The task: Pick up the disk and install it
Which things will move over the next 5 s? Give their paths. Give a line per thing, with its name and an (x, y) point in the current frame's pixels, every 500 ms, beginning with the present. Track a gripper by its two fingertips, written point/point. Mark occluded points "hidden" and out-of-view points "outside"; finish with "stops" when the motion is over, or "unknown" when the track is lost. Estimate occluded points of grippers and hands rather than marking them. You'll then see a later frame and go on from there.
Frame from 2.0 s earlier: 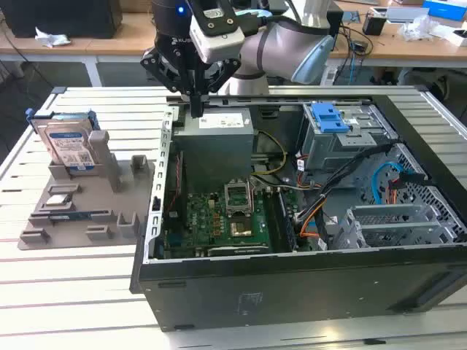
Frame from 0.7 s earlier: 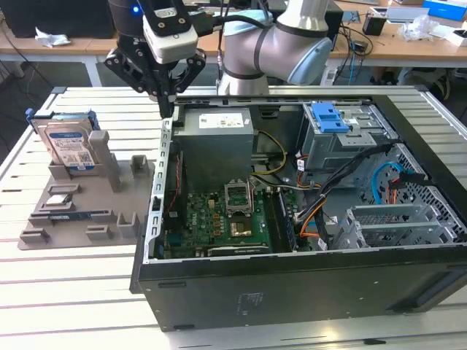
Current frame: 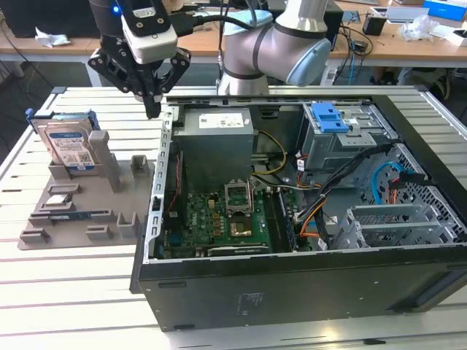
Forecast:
gripper: (160, 116)/(160, 116) (151, 116)/(151, 116) (142, 117)/(142, 117) (134, 117)/(134, 117) (127, 117)/(127, 117) (122, 117)/(122, 117) (116, 117)/(116, 117) (111, 117)/(111, 117) (103, 117)/(103, 117) (98, 117)/(97, 117) (94, 117)/(94, 117)

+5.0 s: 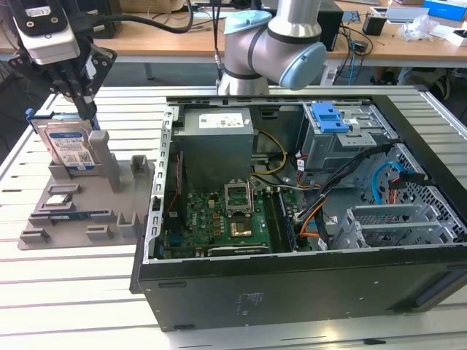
gripper: (94, 117)/(94, 117) (88, 117)/(88, 117) (82, 118)/(82, 118) (77, 118)/(76, 118) (72, 118)/(71, 118) (67, 118)/(67, 118) (62, 118)/(62, 118) (57, 118)/(57, 118) (51, 118)/(51, 118) (45, 118)/(45, 118) (39, 118)/(39, 118)

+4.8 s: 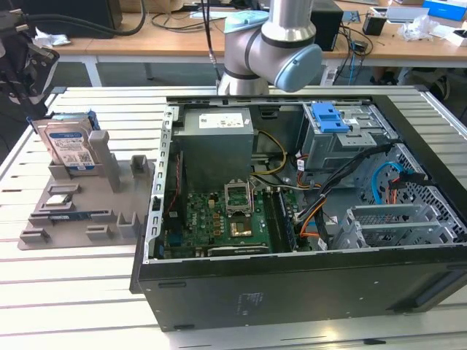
gripper: (41, 118)/(41, 118) (36, 118)/(36, 118) (31, 118)/(31, 118) (26, 118)/(25, 118) (22, 117)/(22, 117) (24, 115)/(24, 115) (24, 114)/(24, 114) (24, 113)/(24, 113) (21, 113)/(21, 113) (19, 113)/(19, 113) (16, 113)/(16, 113)

